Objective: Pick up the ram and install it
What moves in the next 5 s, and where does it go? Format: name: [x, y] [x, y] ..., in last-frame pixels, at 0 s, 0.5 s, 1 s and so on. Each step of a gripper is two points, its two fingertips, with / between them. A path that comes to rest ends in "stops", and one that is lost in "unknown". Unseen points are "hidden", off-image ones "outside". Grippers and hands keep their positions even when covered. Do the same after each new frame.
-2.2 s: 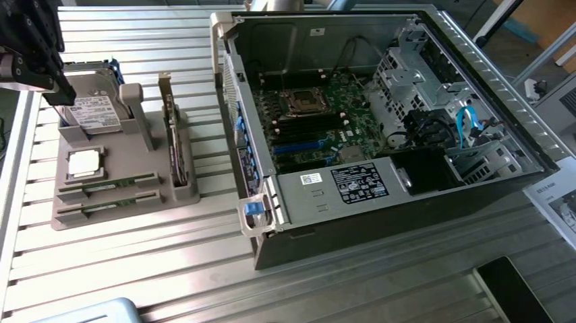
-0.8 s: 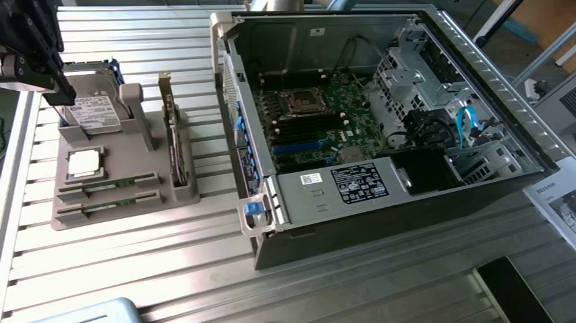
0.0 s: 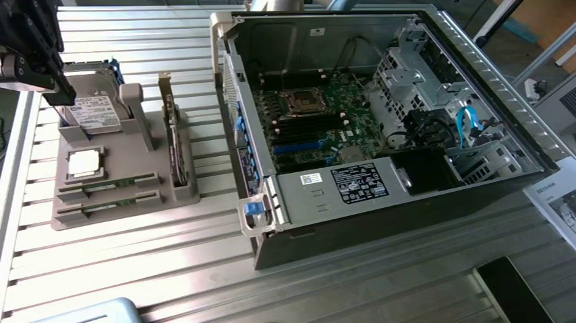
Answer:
gripper: [56, 122]/[56, 123] [56, 124]/[56, 125] [54, 127]/[54, 127] [54, 131]/[54, 131] [55, 136]/[54, 137] [56, 143]/[55, 143] [57, 149]/[56, 149] [57, 155]/[57, 155] [58, 161]/[58, 161] [59, 167]/[59, 167] [60, 174]/[60, 174]

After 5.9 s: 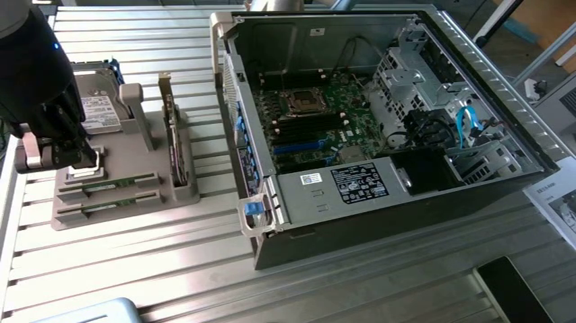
gripper: [62, 178]/[61, 178] [62, 178]/[62, 178] [64, 177]/[63, 177] [65, 174]/[65, 175] [67, 173]/[67, 173] [67, 172]/[67, 173] [68, 173]/[68, 174] [71, 177]/[71, 177] [73, 180]/[73, 180] stops

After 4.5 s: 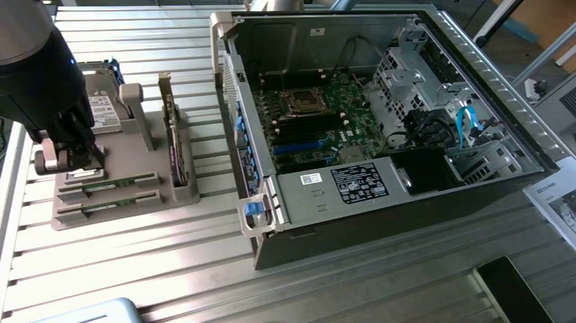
gripper: [75, 183]/[75, 183] [75, 183]/[75, 183] [75, 183]/[75, 183] [77, 185]/[76, 185] [79, 188]/[79, 189] [82, 192]/[82, 192] [83, 193]/[83, 193] [83, 194]/[83, 194] [85, 196]/[85, 196] [87, 198]/[87, 199] [89, 200]/[88, 201]

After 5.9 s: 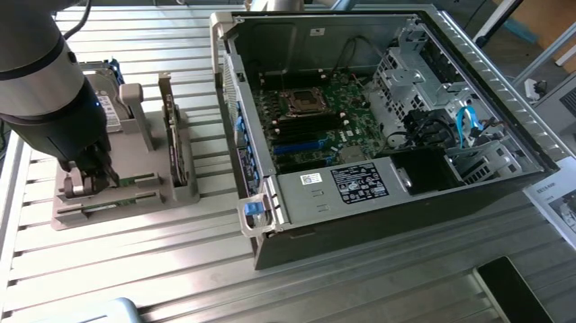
gripper: [91, 204]/[91, 204] [93, 206]/[93, 206] [94, 205]/[92, 208] [95, 203]/[91, 210] [96, 203]/[91, 211] [97, 205]/[93, 212] [97, 207]/[94, 214] [98, 210]/[95, 217] [100, 213]/[96, 221] [102, 216]/[98, 224] [103, 219]/[100, 226]

